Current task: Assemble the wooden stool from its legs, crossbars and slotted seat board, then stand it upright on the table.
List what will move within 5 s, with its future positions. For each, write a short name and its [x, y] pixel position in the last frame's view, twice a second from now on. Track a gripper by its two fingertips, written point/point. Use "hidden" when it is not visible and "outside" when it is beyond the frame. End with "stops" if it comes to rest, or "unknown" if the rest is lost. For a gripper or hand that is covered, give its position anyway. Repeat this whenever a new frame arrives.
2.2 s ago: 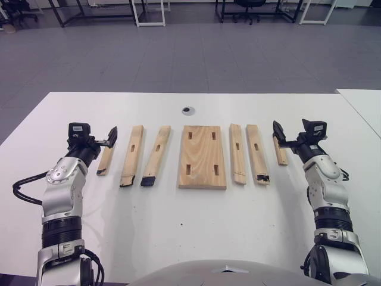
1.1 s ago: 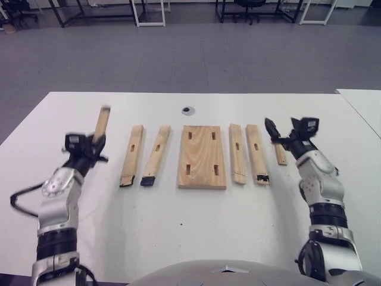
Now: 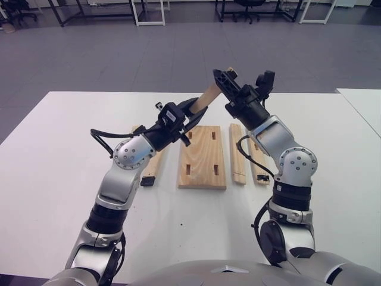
short wooden crossbar: [211, 93] [245, 119] [250, 134] [252, 133] [256, 135] [261, 136] [251, 132] [250, 134] [253, 135] [249, 133] [236, 128]
plain slotted wooden leg: [238, 154] [238, 154] [238, 154] [238, 154] [242, 153] [241, 153] [240, 153] [243, 153] [246, 153] [240, 150] [224, 143]
wooden leg with torn black tape: [257, 154] [257, 154] [257, 154] [257, 154] [261, 155] [267, 154] [267, 153] [268, 153] stops
left gripper: [198, 98]/[208, 107] [171, 110]/[186, 120] [173, 114]/[188, 123] [177, 119]/[192, 129] [180, 120]/[194, 130] [180, 121]/[195, 131] [181, 122]/[195, 132] [183, 122]/[197, 133] [184, 123]/[198, 133] [183, 121]/[197, 129] [182, 118]/[194, 121]
right gripper: [214, 70]/[226, 71] [251, 102]/[260, 103] [254, 120]/[263, 120] [256, 119]/[264, 120] [256, 120]/[264, 121] [264, 122]/[273, 123] [253, 118]/[261, 119] [245, 122]/[256, 122] [243, 138]/[261, 135] [234, 159]/[254, 150] [222, 154]/[238, 144]

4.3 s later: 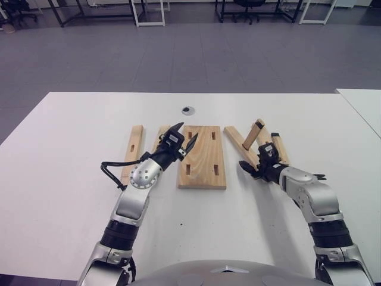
short wooden crossbar: [254, 135] [241, 130] [228, 125] [215, 120] [208, 126] [178, 141] [183, 141] [199, 150] [205, 147] [214, 149] [218, 150]
plain slotted wooden leg: [246, 153] [230, 146] [214, 138] [198, 131] [190, 132] [151, 145] [153, 139] [171, 136] [176, 133] [182, 141] [187, 146]
left gripper: [184, 122]/[198, 133] [183, 119]/[195, 124] [182, 116]/[192, 116] [180, 113]/[189, 107] [173, 113]/[179, 109] [133, 127]/[143, 124] [138, 121]/[149, 117] [161, 122]/[176, 120] [168, 124]/[191, 122] [167, 141]/[192, 148] [151, 160]/[172, 169]
right gripper: [239, 161]/[260, 153] [227, 156]/[244, 146] [215, 151]/[229, 140] [202, 146]/[214, 133] [199, 153]/[212, 134] [224, 167]/[240, 151] [214, 183]/[227, 163] [217, 181]/[230, 161] [226, 166]/[242, 150] [238, 146]/[257, 133] [253, 132]/[275, 121]

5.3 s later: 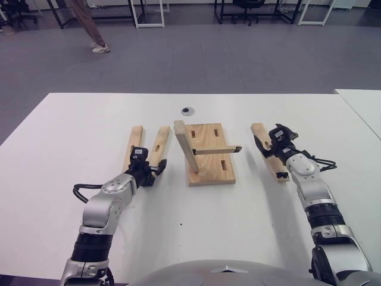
wooden leg with black taped end: [157, 155] [176, 112] [195, 69] [205, 42] [201, 40] [213, 54] [242, 106] [260, 141] [259, 138] [259, 135] [255, 134]
left gripper: [143, 159]/[166, 159] [157, 122]/[178, 127] [171, 86]/[191, 94] [179, 64]/[198, 74] [178, 62]/[196, 71] [186, 71]/[202, 85] [172, 64]/[192, 85] [162, 59]/[187, 85] [168, 66]/[192, 91] [173, 74]/[197, 97] [185, 70]/[209, 90]
right gripper: [254, 135]/[276, 124] [246, 83]/[264, 76] [238, 31]/[252, 29] [232, 0]/[244, 0] [229, 0]/[241, 0] [235, 1]/[248, 4] [262, 65]/[275, 67] [279, 112]/[291, 113] [272, 108]/[286, 111] [266, 104]/[281, 108] [262, 102]/[277, 106]

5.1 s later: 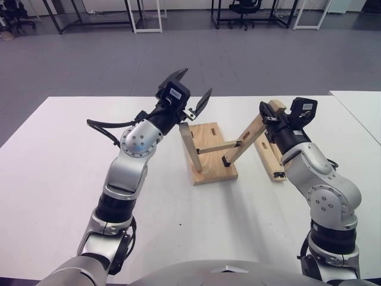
short wooden crossbar: [219, 147] [215, 145] [206, 146] [202, 145] [202, 142] [201, 138] [203, 139] [202, 142] [197, 149] [204, 144] [209, 142]
plain slotted wooden leg: [190, 147] [185, 149] [175, 146] [172, 144] [172, 143] [171, 142] [173, 141] [171, 143] [165, 147] [176, 140] [181, 139]
wooden leg with black taped end: [254, 133] [249, 126] [241, 131] [237, 133] [235, 133] [232, 132] [232, 133] [231, 135] [229, 141] [234, 138] [239, 136]
slotted wooden seat board: [208, 154] [205, 151] [199, 152] [196, 152] [196, 152] [196, 151] [196, 151] [195, 153] [192, 156] [200, 153] [204, 152]
left gripper: [188, 69]/[212, 88] [202, 21]/[228, 38] [208, 112]/[202, 116] [212, 147]/[193, 151] [212, 144]/[191, 151] [211, 136]/[188, 145] [215, 121]/[187, 123] [194, 121]/[178, 120] [137, 145]/[160, 146] [138, 133]/[162, 132] [125, 117]/[151, 120]
right gripper: [261, 102]/[276, 105] [254, 94]/[271, 98] [247, 99]/[263, 104] [244, 102]/[259, 106] [240, 103]/[256, 107] [234, 103]/[252, 107] [233, 105]/[251, 107] [229, 116]/[248, 114] [220, 139]/[242, 130] [231, 131]/[252, 121] [254, 105]/[272, 94]

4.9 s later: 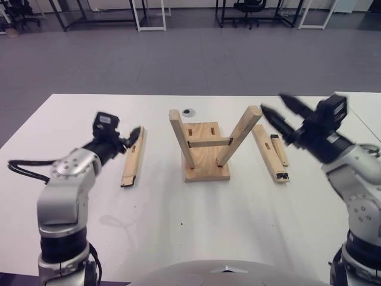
short wooden crossbar: [210, 142] [207, 145] [212, 138] [212, 137] [172, 148] [167, 154] [171, 146] [203, 126] [213, 122] stops
plain slotted wooden leg: [182, 138] [178, 141] [185, 136] [184, 133] [158, 130] [171, 131] [181, 125] [186, 117] [188, 116] stops
wooden leg with black taped end: [239, 136] [237, 137] [241, 130] [240, 131] [183, 165] [154, 172] [151, 160] [219, 126] [238, 119] stops
slotted wooden seat board: [204, 152] [202, 151] [205, 146] [206, 144] [197, 167] [201, 185] [201, 184] [205, 175] stops
short wooden crossbar: [280, 150] [280, 150] [280, 150] [280, 150] [280, 150] [280, 150] [280, 150] [280, 150] [279, 150] [275, 149] [244, 97]
left gripper: [113, 127]/[141, 127] [173, 77]/[192, 91] [172, 24]/[196, 33] [176, 45]/[198, 52] [143, 145]/[157, 160] [158, 158]/[170, 172] [157, 170]/[164, 190] [172, 154]/[180, 166] [171, 158]/[183, 171] [166, 147]/[181, 159] [183, 85]/[193, 88]
right gripper: [261, 105]/[280, 94] [227, 105]/[240, 95] [238, 62]/[250, 59] [251, 29]/[258, 27] [191, 132]/[196, 118] [216, 163]/[221, 148] [232, 162]/[239, 149] [230, 167]/[237, 154] [266, 153]/[279, 149] [273, 152]/[284, 151] [245, 113]/[255, 112]

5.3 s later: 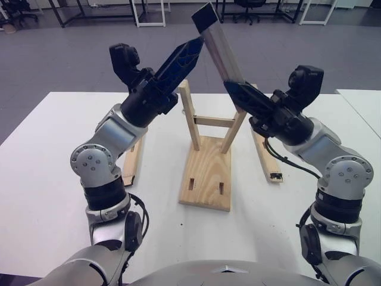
short wooden crossbar: [221, 58] [206, 81] [146, 107] [101, 128] [109, 134] [116, 139] [118, 140] [119, 140] [119, 140] [109, 119] [70, 36]
wooden leg with black edged end: [132, 155] [132, 155] [132, 155] [132, 155] [132, 155] [130, 158] [127, 161] [128, 161] [128, 160] [123, 141] [102, 63]
left gripper: [196, 41]/[203, 37] [200, 49]/[209, 48] [134, 86]/[142, 84] [84, 117]/[91, 115] [94, 124]/[101, 122] [104, 127]/[111, 126] [111, 133]/[120, 133] [114, 147]/[126, 146] [115, 159]/[130, 158] [109, 152]/[128, 152] [83, 86]/[107, 89]
right gripper: [224, 82]/[235, 82] [210, 102]/[227, 98] [225, 124]/[236, 120] [237, 141]/[244, 139] [238, 142]/[245, 141] [236, 145]/[244, 144] [233, 148]/[242, 146] [231, 149]/[239, 147] [226, 151]/[234, 149] [225, 136]/[233, 135] [231, 70]/[240, 73]

